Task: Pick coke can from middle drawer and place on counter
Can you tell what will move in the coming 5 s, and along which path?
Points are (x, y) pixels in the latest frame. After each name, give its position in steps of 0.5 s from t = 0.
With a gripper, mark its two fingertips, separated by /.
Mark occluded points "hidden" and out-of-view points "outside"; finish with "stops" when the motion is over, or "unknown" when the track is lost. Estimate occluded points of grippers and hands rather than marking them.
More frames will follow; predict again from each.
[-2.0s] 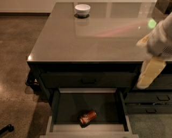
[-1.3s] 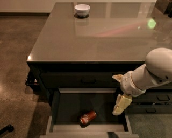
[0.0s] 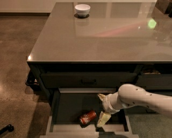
robot gripper with yellow fingers: (98, 95)/(99, 126) (94, 96)/(95, 126) (91, 96)/(92, 126) (87, 98)/(89, 127) (85, 100)/(87, 128) (84, 99)/(87, 127) (83, 100)/(86, 127) (82, 102)/(86, 128) (82, 104)/(87, 130) (83, 104)/(88, 130) (83, 106)/(87, 128)

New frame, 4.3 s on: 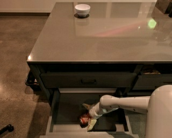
red coke can: (88, 117) (88, 117) (88, 116) (87, 116) (86, 115) (84, 106) (83, 103) (84, 90) (82, 71) (82, 65) (82, 51)
robot gripper with yellow fingers: (83, 104)/(88, 130) (83, 105)/(88, 129) (83, 109)/(87, 126) (82, 110)/(85, 125) (81, 111)/(84, 123) (79, 101)/(82, 114) (78, 97)/(81, 111) (78, 84)/(82, 100) (76, 63)/(81, 81) (76, 57)/(81, 76) (76, 43)/(83, 60)

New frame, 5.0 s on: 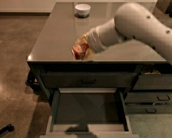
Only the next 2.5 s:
red coke can: (82, 51) (86, 41) (90, 41) (91, 42) stops
robot gripper with yellow fingers: (76, 43)/(83, 60) (81, 34)/(87, 51) (85, 34)/(89, 50) (86, 36)/(90, 51) stops

